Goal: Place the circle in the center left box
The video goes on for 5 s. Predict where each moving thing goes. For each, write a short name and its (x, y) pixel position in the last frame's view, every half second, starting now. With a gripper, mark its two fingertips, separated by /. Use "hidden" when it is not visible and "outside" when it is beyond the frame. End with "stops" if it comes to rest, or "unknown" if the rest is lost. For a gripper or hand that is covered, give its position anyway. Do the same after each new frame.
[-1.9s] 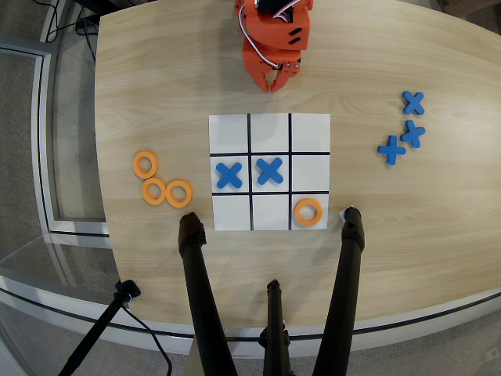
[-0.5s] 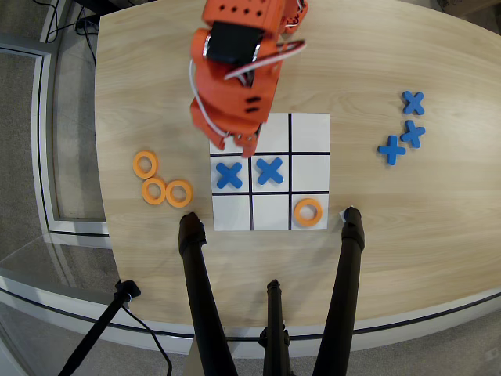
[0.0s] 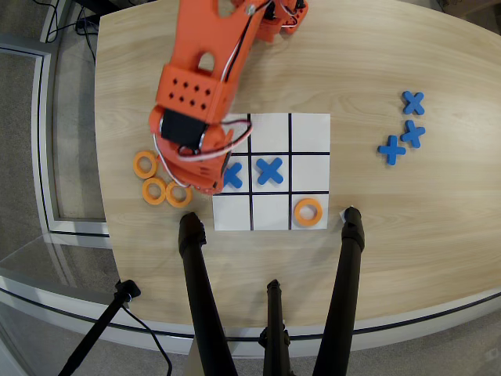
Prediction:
orange ring: (179, 193) hidden hidden hidden hidden hidden (315, 167) (311, 170) stops
gripper: (198, 181)/(216, 190) (188, 190)/(204, 198) (189, 185)/(204, 193) (189, 182)/(192, 183) (192, 175)/(195, 176) (254, 168)/(258, 169) (330, 153)/(334, 153) (318, 170)/(321, 170) stops

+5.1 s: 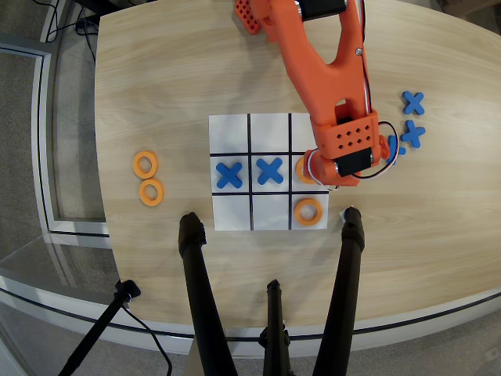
gripper: (321, 170)/(324, 170) (319, 173)/(325, 173) (324, 187)/(336, 188) (316, 190)/(336, 193) (267, 131)/(285, 134) (268, 127)/(284, 130) (268, 117)/(268, 117) (244, 88)/(244, 88) (195, 21)/(195, 21) (197, 9)/(197, 9) (197, 9)/(197, 9)

